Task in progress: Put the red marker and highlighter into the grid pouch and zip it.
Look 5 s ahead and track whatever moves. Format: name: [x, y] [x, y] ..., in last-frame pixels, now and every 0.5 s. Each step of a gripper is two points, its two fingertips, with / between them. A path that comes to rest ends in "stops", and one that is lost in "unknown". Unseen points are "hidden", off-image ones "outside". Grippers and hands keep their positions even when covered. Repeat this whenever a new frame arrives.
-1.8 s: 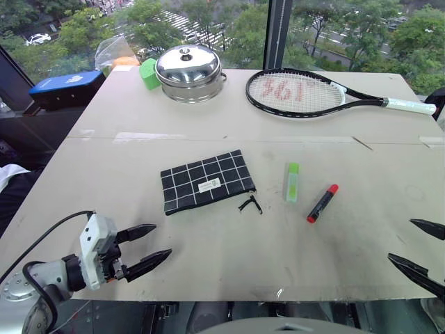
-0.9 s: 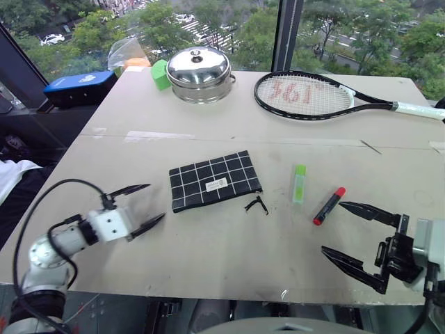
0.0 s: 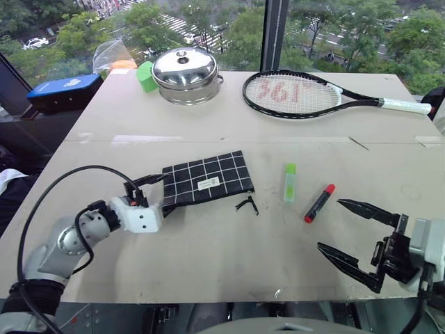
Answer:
black grid pouch: [208, 179] [220, 174] [229, 171] [239, 168] [246, 164] [247, 163] [249, 163] [254, 163] [257, 162] [263, 162] [267, 160]
green highlighter: [289, 182] [300, 184] [300, 184] [300, 184] [297, 184] [292, 183] [292, 183] [292, 183] hidden hidden hidden
red and black marker: [320, 203] [330, 206] [330, 207] [330, 207] [330, 207] hidden [322, 204] stops
left gripper: [172, 174]/[179, 205] [179, 165]/[186, 196] [197, 165]/[202, 186] [215, 164]/[217, 176] [228, 166]/[228, 171] [229, 171]/[230, 173] [230, 172]/[231, 174] [235, 171]/[236, 174] [239, 169]/[240, 171] [245, 167]/[245, 169] [250, 166]/[250, 168]
right gripper: [337, 200]/[317, 244] [337, 196]/[316, 239] [336, 196]/[314, 238] [335, 196]/[312, 236] [326, 189]/[301, 220] [308, 176]/[281, 189] [295, 172]/[274, 175] [282, 171]/[277, 173] [270, 172]/[267, 174] [262, 173]/[258, 177] [267, 173]/[259, 181]

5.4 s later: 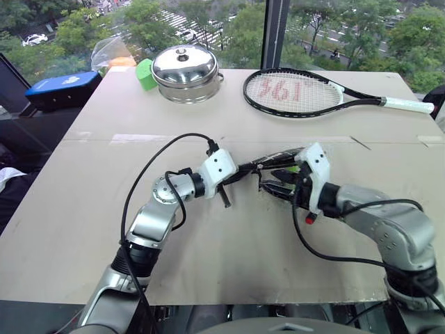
black grid pouch: [271, 159] [271, 161] [268, 158] [264, 154] [261, 150] [265, 156] [269, 162] [272, 169] [266, 161] [267, 161] [273, 164]
left gripper: [254, 165]/[254, 167] [254, 165]/[254, 167] [249, 160]/[250, 163] [243, 155]/[244, 157] [238, 150]/[240, 153] [245, 154]/[246, 157] [252, 157]/[253, 160] [256, 162]/[257, 165] [246, 159]/[247, 162] [244, 161]/[245, 164] [253, 161]/[254, 164]
right gripper: [270, 173]/[260, 184] [279, 164]/[275, 168] [285, 166]/[276, 172] [290, 170]/[274, 178] [291, 178]/[272, 189] [277, 173]/[265, 181] [264, 167]/[259, 173] [266, 164]/[265, 178] [317, 186]/[314, 218] [320, 202]/[318, 215] [301, 192]/[300, 199]

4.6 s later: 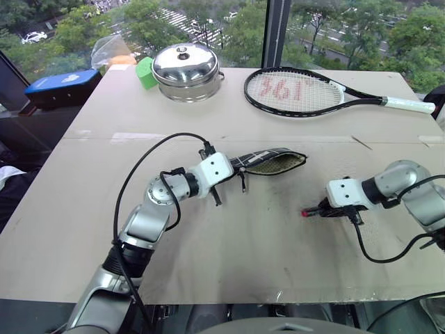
black grid pouch: [268, 162] [274, 165] [281, 168] [294, 181] [297, 185] [296, 182] [296, 182] [298, 184] [286, 171] [280, 164] [283, 161]
red and black marker: [325, 211] hidden hidden hidden hidden hidden hidden hidden [284, 173] [283, 172] [290, 165]
left gripper: [245, 162]/[245, 165] [255, 161]/[256, 164] [265, 160]/[266, 163] [275, 163]/[276, 166] [278, 162]/[279, 165] [275, 158]/[275, 161] [272, 157]/[273, 159] [273, 158]/[274, 161] [260, 156]/[261, 159] [255, 155]/[255, 158] [255, 157]/[256, 160]
right gripper: [318, 205]/[316, 212] [297, 188]/[296, 196] [276, 172]/[276, 180] [272, 169]/[269, 184] [275, 170]/[271, 190] [272, 168]/[269, 187] [270, 168]/[265, 184] [270, 172]/[266, 181] [285, 164]/[273, 183] [276, 176]/[259, 196] [254, 175]/[245, 185]

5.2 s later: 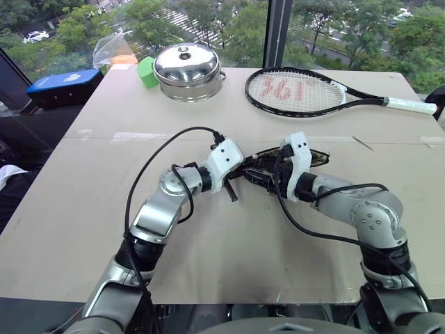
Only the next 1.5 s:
left gripper: [255, 159]/[256, 161] [255, 159]/[256, 161] [257, 159]/[258, 161] [256, 165]/[257, 171]
right gripper: [245, 169]/[243, 173] [248, 164]/[245, 166] [311, 167]/[309, 170] [334, 179]/[330, 183]

